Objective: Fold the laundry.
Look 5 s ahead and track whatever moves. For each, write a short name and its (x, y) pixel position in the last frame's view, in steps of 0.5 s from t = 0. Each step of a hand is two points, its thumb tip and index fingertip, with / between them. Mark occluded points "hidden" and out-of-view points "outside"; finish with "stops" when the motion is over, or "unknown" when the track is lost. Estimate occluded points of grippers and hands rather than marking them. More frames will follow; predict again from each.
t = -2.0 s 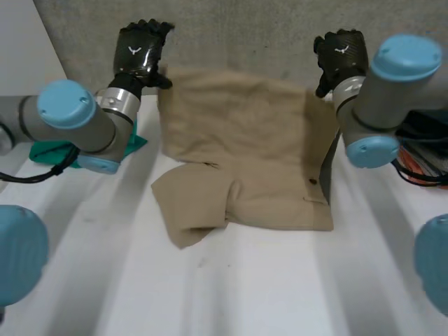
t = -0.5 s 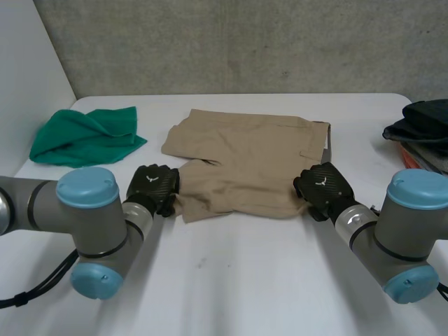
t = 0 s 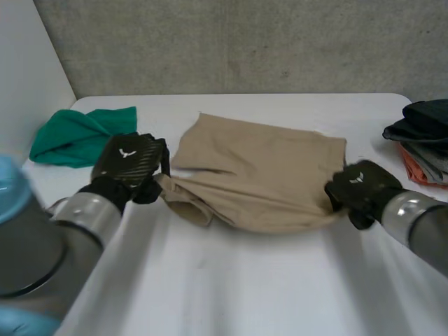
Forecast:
khaki shorts: (255, 175) (265, 196) (272, 181) (275, 175) (287, 183) (287, 190) (276, 193) (265, 196) (265, 196) (260, 195) (293, 122)
left robot hand: (155, 188)/(166, 175) (172, 174)/(186, 158) (194, 129)/(207, 83) (211, 163)/(229, 102) (211, 190)/(232, 126) (213, 192)/(229, 130) (223, 200)/(233, 147) (232, 209)/(237, 165) (246, 161)/(276, 92) (276, 195)/(337, 116) (277, 166)/(333, 70)
right robot hand: (352, 217)/(334, 207) (358, 200)/(344, 179) (353, 164)/(344, 125) (355, 193)/(344, 144) (371, 195)/(356, 161) (361, 182)/(345, 155) (330, 191)/(311, 158) (299, 201)/(277, 160) (320, 184)/(288, 129) (289, 220)/(275, 155) (318, 124)/(306, 86)

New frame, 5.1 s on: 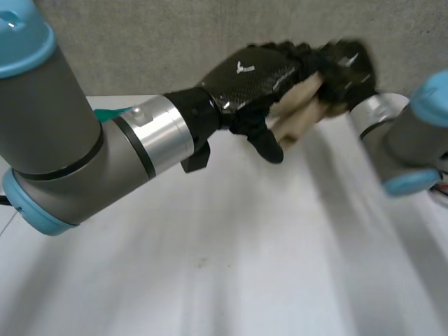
khaki shorts: (301, 105) (436, 79) (439, 112) stops
green towel: (87, 137) (87, 137) (87, 137) (87, 137) (87, 137) (88, 137) (87, 132) (230, 209) (260, 223) (252, 226) (242, 230)
left robot hand: (278, 160)/(332, 60) (282, 153)/(339, 58) (283, 167)/(339, 78) (247, 143)/(286, 66) (105, 52)/(87, 19) (90, 119)/(83, 98) (81, 117)/(85, 86) (217, 203)/(238, 142) (188, 215)/(206, 154) (172, 211)/(190, 149) (166, 208)/(184, 144)
right robot hand: (326, 102)/(313, 70) (392, 67)/(402, 31) outside outside (397, 67)/(393, 25) (353, 167)/(330, 127) (337, 203)/(307, 165) (352, 196)/(323, 157) (340, 220)/(316, 175) (323, 232)/(294, 179) (306, 241)/(270, 179)

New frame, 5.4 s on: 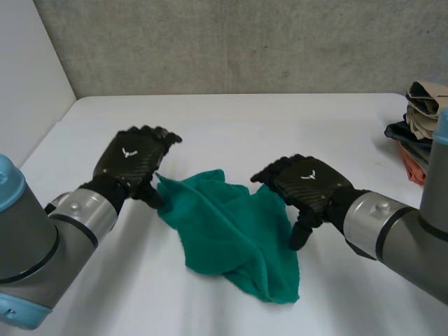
green towel: (234, 233) (234, 233) (218, 210) (227, 180) (236, 151) (241, 138) (239, 152) (238, 165) (227, 164) (203, 139) (233, 136)
left robot hand: (161, 206)/(180, 139) (174, 208)/(188, 182) (137, 132)/(147, 112) (125, 100)/(134, 80) (112, 68)/(120, 48) (105, 60)/(113, 41) (107, 89)/(115, 69) (108, 117)/(118, 97) (102, 122)/(112, 102) (85, 91)/(93, 70) (91, 80)/(98, 64)
right robot hand: (294, 247)/(252, 179) (326, 282)/(287, 216) (308, 282)/(274, 216) (327, 196)/(299, 145) (346, 109)/(323, 74) (354, 81)/(335, 52) (345, 138)/(326, 103) (337, 196)/(317, 155) (345, 207)/(327, 169) (377, 147)/(363, 126) (384, 76)/(370, 50)

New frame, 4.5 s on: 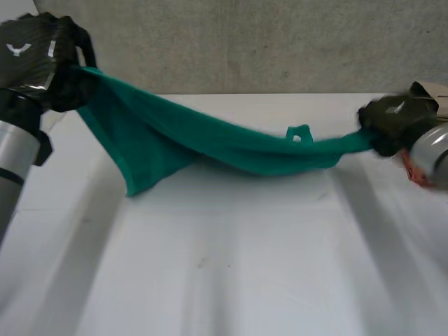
green towel: (203, 139) (233, 136) (243, 151) (241, 177) (238, 204) (240, 194) (242, 188) (248, 191) (245, 195) (220, 198) (220, 201)
left robot hand: (85, 91)/(93, 70) (91, 80)/(98, 64) (95, 106)/(102, 90) (96, 156)/(105, 138) (98, 207)/(109, 186) (127, 183)/(137, 140) (145, 176)/(154, 117) (143, 184)/(151, 117) (140, 177)/(146, 105) (147, 173)/(155, 100) (170, 182)/(180, 109)
right robot hand: (377, 147)/(363, 126) (384, 76)/(370, 50) (383, 83)/(369, 57) (379, 141)/(362, 120) (374, 199)/(355, 182) (358, 175)/(340, 139) (356, 176)/(340, 141) (343, 179)/(328, 157) (289, 170)/(265, 133) (252, 213)/(219, 160) (249, 207)/(218, 150)

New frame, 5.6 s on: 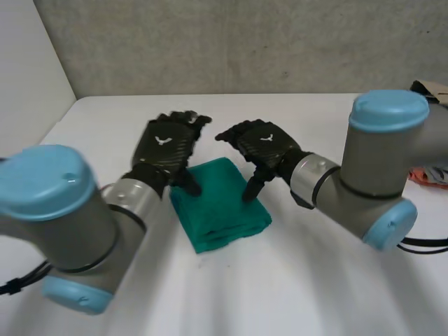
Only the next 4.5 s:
khaki shorts: (435, 111) (435, 111) (435, 111) (435, 111) (435, 111) (435, 111) (432, 127) (430, 132) stops
green towel: (219, 204) (219, 207) (217, 206) (214, 202) (204, 181) (309, 32) (417, 94) (435, 108) stops
left robot hand: (198, 192)/(210, 120) (202, 224)/(204, 168) (197, 171)/(223, 97) (224, 199)/(275, 122) (223, 196)/(273, 118) (213, 127)/(264, 18) (220, 155)/(263, 62) (255, 170)/(310, 68) (229, 152)/(280, 43) (53, 111)/(38, 27)
right robot hand: (246, 200)/(216, 138) (253, 221)/(225, 173) (256, 215)/(221, 160) (239, 238)/(216, 183) (222, 199)/(205, 165) (336, 32)/(323, 3) outside outside outside (339, 104)/(318, 24)

